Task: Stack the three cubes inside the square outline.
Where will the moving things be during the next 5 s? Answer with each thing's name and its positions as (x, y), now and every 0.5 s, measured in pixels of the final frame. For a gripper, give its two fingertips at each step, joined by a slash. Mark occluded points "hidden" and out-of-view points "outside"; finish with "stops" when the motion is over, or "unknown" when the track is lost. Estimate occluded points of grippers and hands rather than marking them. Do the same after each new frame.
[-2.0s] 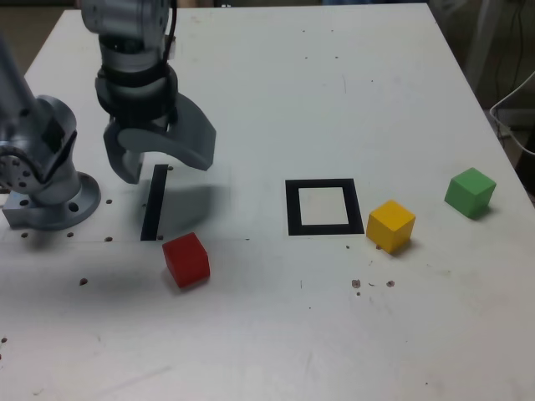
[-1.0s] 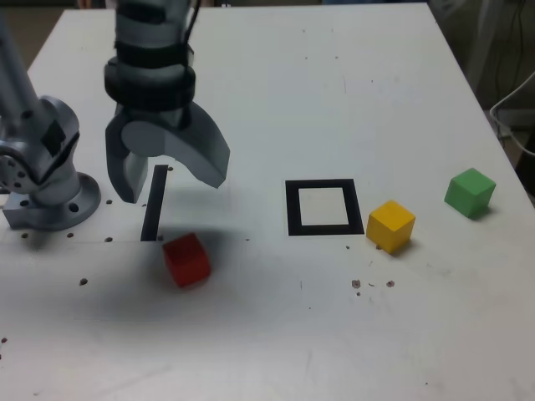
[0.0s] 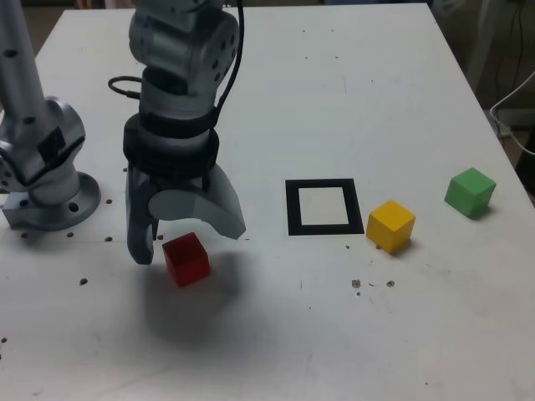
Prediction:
red cube: (186, 260) (186, 260) (186, 260) (186, 260) (193, 255) (211, 233) (264, 199) (305, 186) (310, 189) (316, 192) (321, 194)
gripper: (229, 247)/(149, 247) (235, 266)/(158, 268) (217, 270)/(160, 271) (202, 270)/(165, 272) (195, 263)/(177, 265) (208, 239)/(196, 240) (263, 203)/(253, 203) (300, 190)/(291, 189) (320, 195)/(311, 195) (328, 197)/(313, 197) (356, 202)/(305, 198)

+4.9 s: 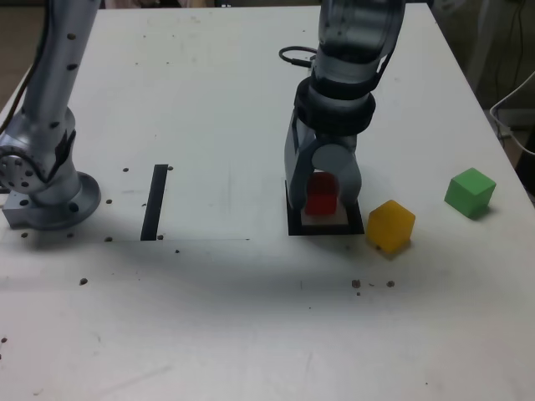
yellow cube: (390, 226) (390, 226) (390, 226) (390, 226) (390, 226) (390, 226) (391, 227) (391, 227) (389, 231) (375, 207) (342, 175)
gripper: (342, 202)/(306, 199) (368, 195)/(299, 190) (359, 174)/(286, 168) (359, 152)/(280, 143) (423, 183)/(343, 194) (433, 221)/(364, 234) (422, 222)/(367, 234) (399, 231)/(364, 239) (390, 233)/(368, 238) (379, 213)/(358, 216) (348, 178)/(326, 177)

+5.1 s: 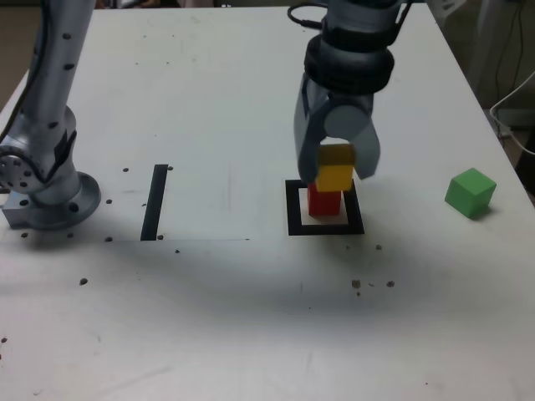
yellow cube: (334, 168) (331, 169) (327, 170) stops
gripper: (339, 175)/(317, 173) (328, 167)/(307, 165) (334, 177)/(308, 175) (372, 177)/(302, 171) (365, 157)/(293, 151) (387, 121)/(306, 119) (442, 127)/(357, 126) (520, 152)/(432, 163) (531, 172)/(456, 189) (508, 175)/(441, 193) (499, 181)/(436, 200)

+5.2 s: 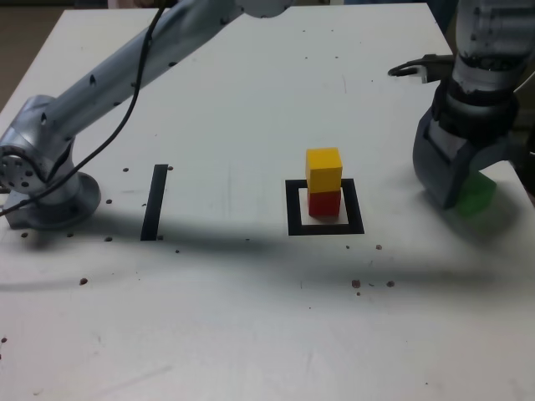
green cube: (470, 193) (470, 193) (471, 193) (471, 191) (464, 195) (414, 165) (365, 135) (327, 127) (317, 134) (321, 140) (322, 145)
gripper: (505, 172)/(442, 194) (490, 192)/(438, 208) (471, 196)/(448, 204) (460, 191)/(453, 194) (450, 193)/(447, 194) (421, 140)/(417, 140) (358, 109)/(354, 109) (315, 116)/(311, 116) (307, 132)/(303, 132) (315, 138)/(308, 138) (335, 144)/(309, 145)

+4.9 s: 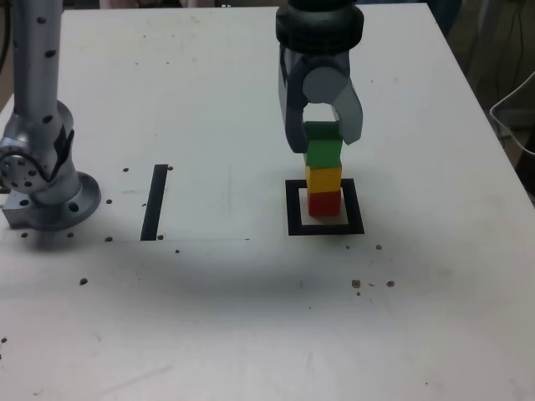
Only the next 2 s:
gripper: (331, 143)/(310, 144) (373, 139)/(303, 142) (377, 138)/(300, 141) (361, 131)/(283, 132) (304, 121)/(224, 115)

